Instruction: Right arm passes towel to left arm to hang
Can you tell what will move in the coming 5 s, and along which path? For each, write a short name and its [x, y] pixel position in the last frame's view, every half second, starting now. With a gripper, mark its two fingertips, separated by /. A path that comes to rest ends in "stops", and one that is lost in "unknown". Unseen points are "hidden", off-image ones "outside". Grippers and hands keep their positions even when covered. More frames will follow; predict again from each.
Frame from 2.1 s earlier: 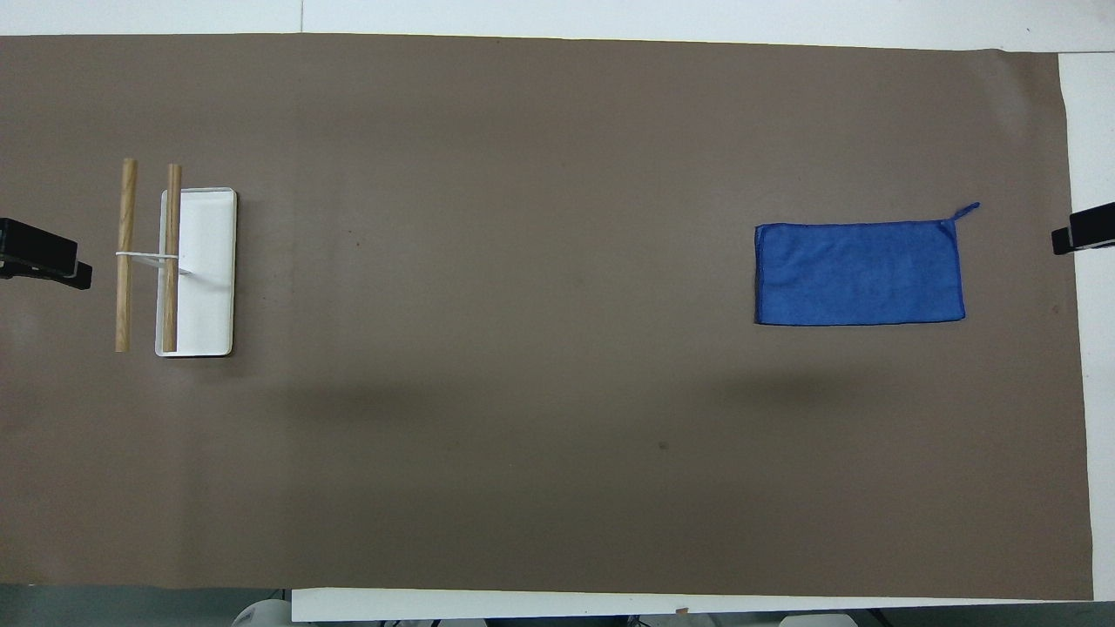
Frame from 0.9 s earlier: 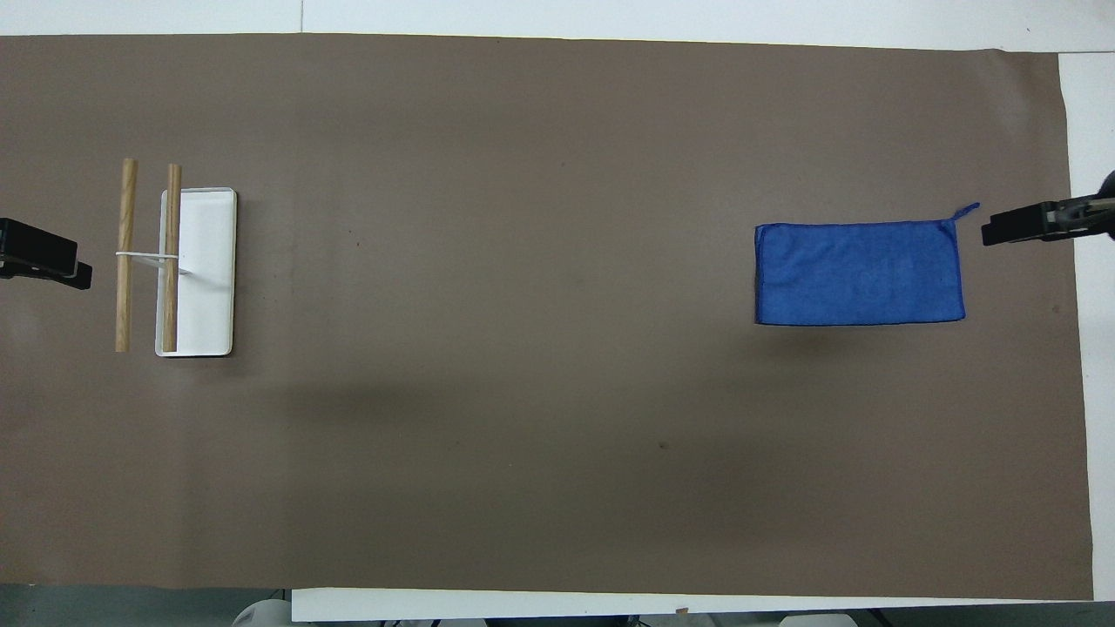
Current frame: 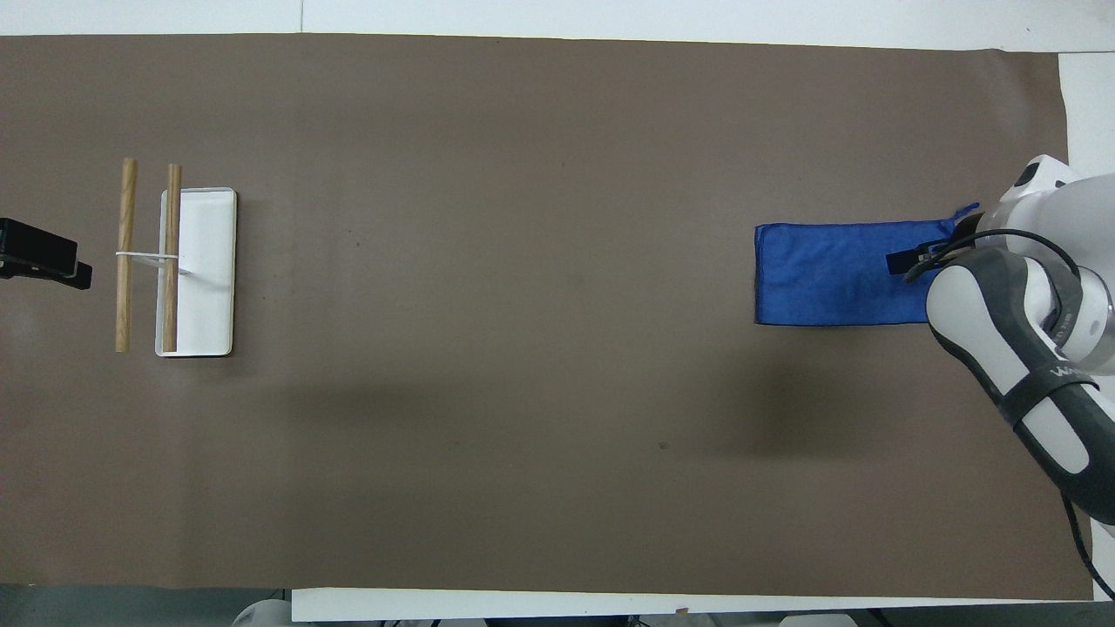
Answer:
blue towel: [859, 272] [859, 272] [862, 272] [853, 271] [809, 272] [690, 282] [508, 277] [373, 273] [305, 286] stops
robot's left gripper: [80, 278]/outside [80, 278]/outside [80, 278]/outside [80, 278]/outside [80, 278]/outside [80, 278]/outside [134, 243]/[65, 301] [209, 223]/[194, 305] [260, 216]/[272, 297] [282, 240]/[289, 319] [277, 264]/[279, 343]
robot's right gripper: [950, 247]/[889, 261] [930, 264]/[875, 277] [914, 270]/[881, 278] [895, 267]/[892, 268] [848, 263]/[845, 262] [694, 255]/[691, 253] [526, 245]/[524, 241] [398, 240]/[397, 235] [337, 256]/[336, 251] stops

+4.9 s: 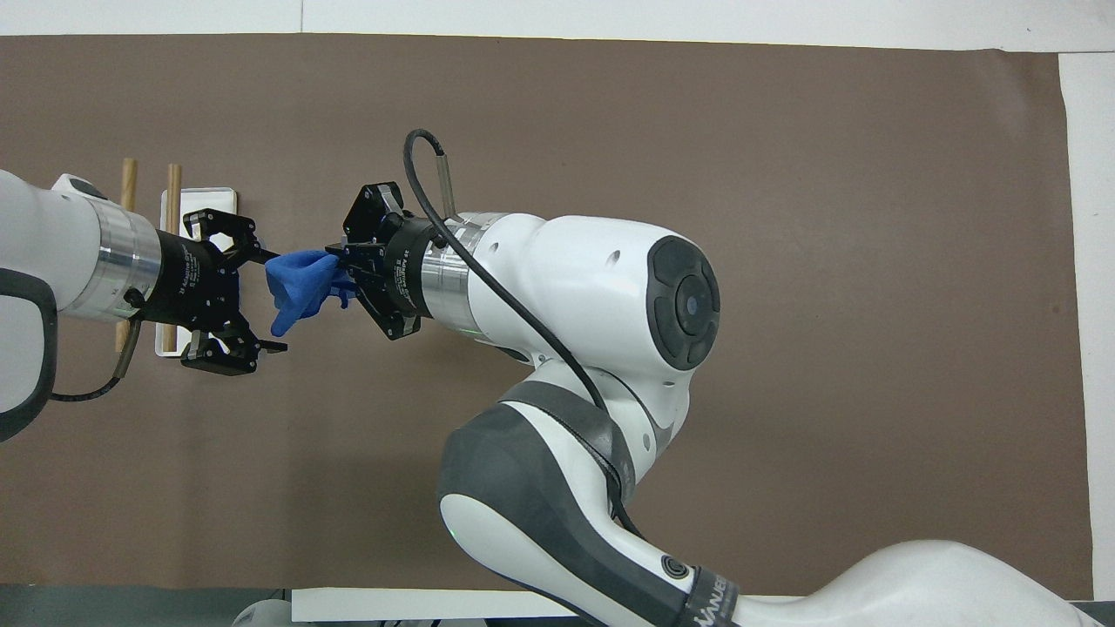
blue towel: [307, 286] [307, 286] [307, 286] [305, 286] [305, 286] [321, 277] [303, 253] [249, 236] [207, 227] [177, 216] [154, 210]
robot's left gripper: [276, 263]/[278, 342] [283, 253]/[294, 328] [286, 244]/[301, 313] [319, 269]/[323, 292] [317, 277]/[317, 279] [315, 269]/[315, 271] [281, 242]/[281, 244] [200, 198]/[200, 200] [170, 203]/[171, 205] [136, 191]/[136, 193] [102, 162]/[102, 164]
robot's right gripper: [338, 255]/[337, 250] [338, 255]/[337, 250] [338, 255]/[337, 250] [338, 255]/[337, 250] [338, 255]/[337, 250] [349, 284]/[337, 219] [427, 269]/[384, 194] [646, 224]/[586, 190] [912, 243]/[828, 233] [1080, 248]/[985, 240] [1079, 247]/[985, 237]

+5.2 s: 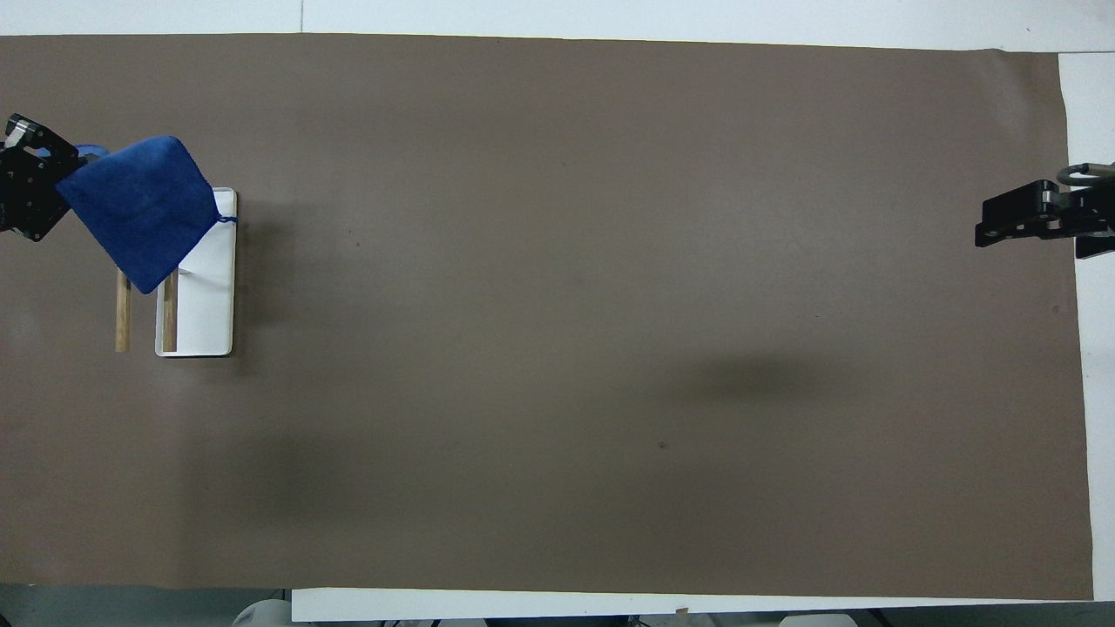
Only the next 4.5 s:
blue towel: [143, 209] [118, 208] [95, 215] [91, 219] [114, 222] [134, 232] [150, 238] [167, 237] stops
robot's left gripper: [95, 162]/[95, 163] [48, 167]/[48, 169] [16, 170]/[16, 172] outside [61, 172]/[62, 174] [68, 193]/[69, 196] [77, 211]/[80, 229] [14, 191]/[13, 268] outside [24, 268]/outside

